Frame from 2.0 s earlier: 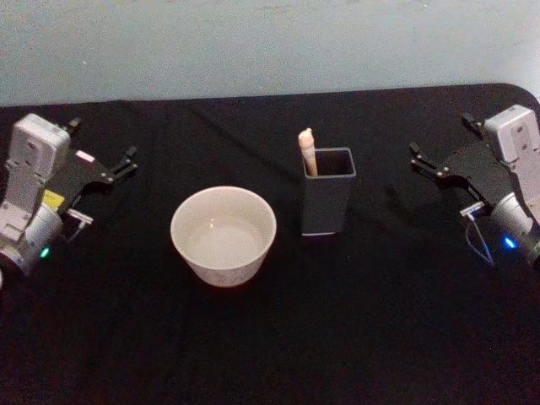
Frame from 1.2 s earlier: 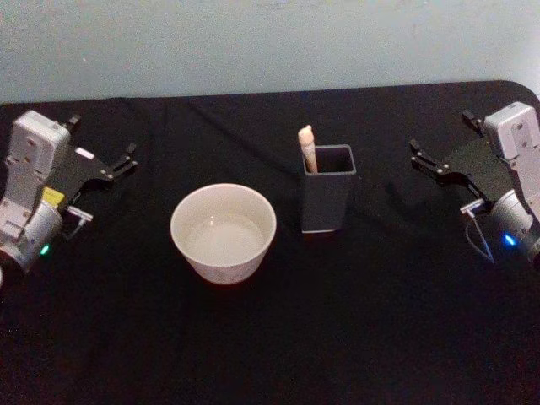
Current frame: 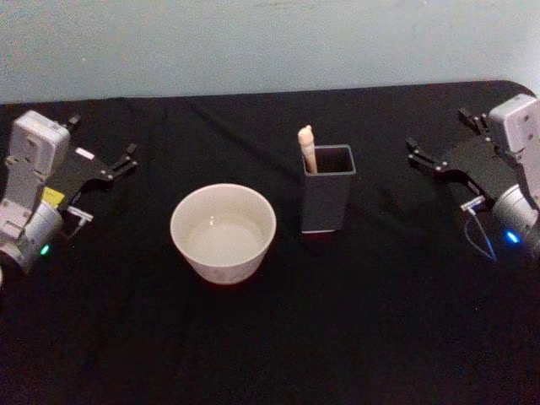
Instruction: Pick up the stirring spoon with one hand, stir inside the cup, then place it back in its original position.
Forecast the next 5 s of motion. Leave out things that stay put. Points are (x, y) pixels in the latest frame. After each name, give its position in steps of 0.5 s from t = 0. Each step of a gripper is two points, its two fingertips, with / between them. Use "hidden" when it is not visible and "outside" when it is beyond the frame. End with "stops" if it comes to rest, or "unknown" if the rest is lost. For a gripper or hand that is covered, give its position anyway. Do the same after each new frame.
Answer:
metal spoon with beige handle: (313, 171) (313, 171) (313, 171) (313, 171) (313, 171) (313, 171) (313, 171) (313, 171) (313, 171) (314, 170) (321, 144)
robot's right gripper: (412, 140)/(461, 112) (384, 138)/(430, 109) (339, 148)/(382, 115) (300, 151)/(343, 118) (287, 149)/(330, 119) (282, 150)/(324, 121) (280, 151)/(323, 122) (284, 148)/(317, 125) (296, 140)/(308, 132) (297, 139)/(307, 132) (307, 108)/(318, 101)

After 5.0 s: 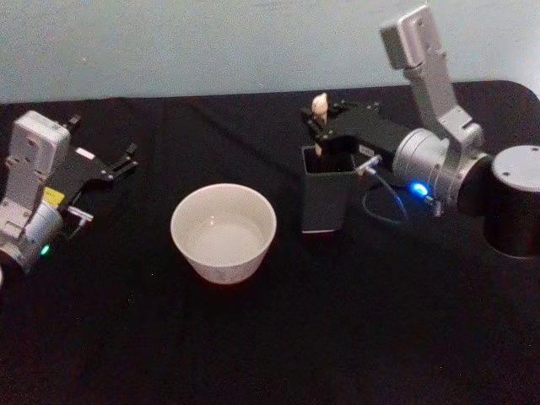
metal spoon with beige handle: (321, 144) (325, 111) (318, 94) (293, 106) (258, 134) (250, 155) (242, 176) (235, 194) (228, 192) (229, 190) (233, 196)
robot's right gripper: (307, 108)/(318, 101) (315, 67)/(326, 60) (311, 44)/(323, 37) (285, 50)/(296, 43) (237, 95)/(248, 87) (227, 125)/(237, 115) (222, 151)/(232, 141) (222, 161)/(231, 152) (212, 160)/(222, 151) (213, 156)/(223, 147) (227, 163)/(237, 154)

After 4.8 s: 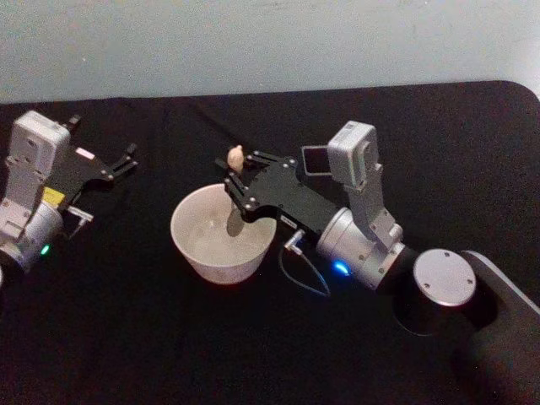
metal spoon with beige handle: (235, 192) (229, 203) (222, 214) (217, 219) (221, 202) (234, 196) (240, 208) (231, 210) (218, 202) (216, 192) (232, 188)
robot's right gripper: (221, 160)/(231, 151) (232, 175)/(242, 165) (217, 192)/(226, 181) (196, 185)/(206, 174) (199, 164)/(209, 155) (219, 159)/(229, 149) (229, 174)/(239, 165) (209, 195)/(218, 184) (190, 181)/(199, 171) (199, 158)/(210, 149) (217, 155)/(227, 146)

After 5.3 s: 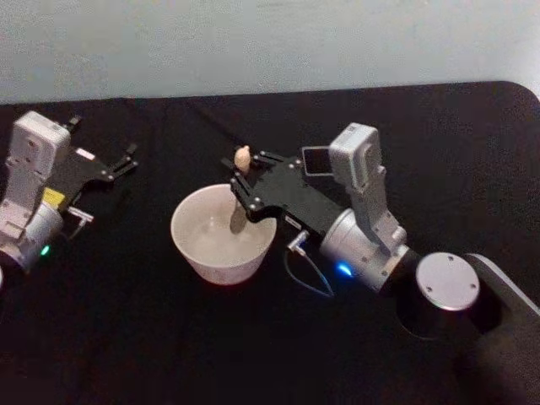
metal spoon with beige handle: (240, 190) (235, 218) (228, 239) (217, 227) (220, 204) (233, 180) (246, 156) (274, 126) (325, 86) (337, 109) (331, 131)
robot's right gripper: (227, 160)/(238, 151) (232, 191)/(241, 181) (215, 216)/(224, 205) (197, 194)/(207, 184) (205, 170)/(215, 161) (216, 165)/(226, 156) (225, 139)/(236, 130) (263, 74)/(275, 65) (317, 39)/(330, 31) (326, 64)/(339, 57) (321, 86)/(333, 80)

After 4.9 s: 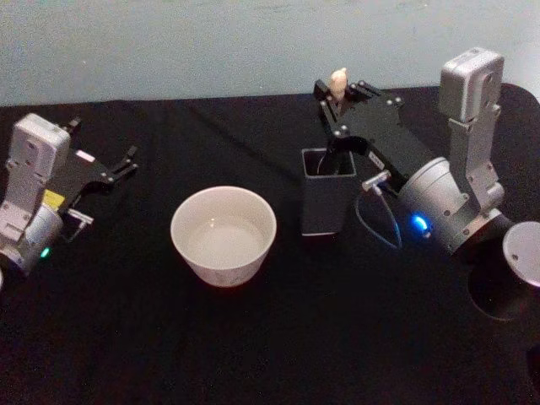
metal spoon with beige handle: (332, 126) (330, 151) (331, 165) (325, 169) (318, 171) (313, 171) stops
robot's right gripper: (322, 80)/(334, 74) (321, 109)/(333, 104) (323, 125)/(335, 120) (321, 127)/(336, 120) (308, 130)/(346, 114) (302, 134)/(353, 112) (313, 100)/(366, 80) (374, 65)/(429, 54) (366, 130)/(416, 117) (366, 141)/(416, 128) (367, 140)/(416, 126)

